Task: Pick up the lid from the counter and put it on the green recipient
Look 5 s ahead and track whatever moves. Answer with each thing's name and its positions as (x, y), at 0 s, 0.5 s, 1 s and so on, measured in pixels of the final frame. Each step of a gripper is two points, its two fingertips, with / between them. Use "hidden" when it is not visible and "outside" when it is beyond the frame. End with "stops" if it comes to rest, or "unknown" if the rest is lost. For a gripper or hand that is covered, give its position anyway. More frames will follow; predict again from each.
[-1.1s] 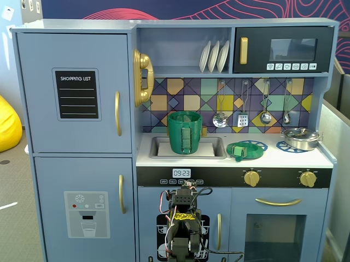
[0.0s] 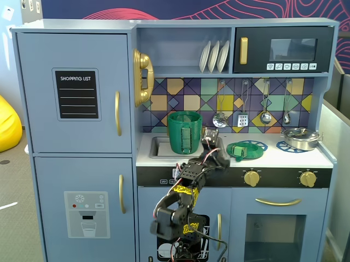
round green lid: (245, 151) (245, 151) (245, 151) (244, 149) (235, 135) (208, 108) (189, 104) (183, 110) (184, 116) stops
black robot gripper: (225, 161)/(221, 160) (244, 153)/(231, 154) (248, 151)/(235, 152) (246, 150)/(238, 150) (238, 135)/(230, 136) (211, 108)/(203, 108) (195, 104)/(186, 104) (190, 109)/(181, 109) (194, 114)/(182, 114) (198, 112)/(183, 112) (191, 157)/(184, 157)

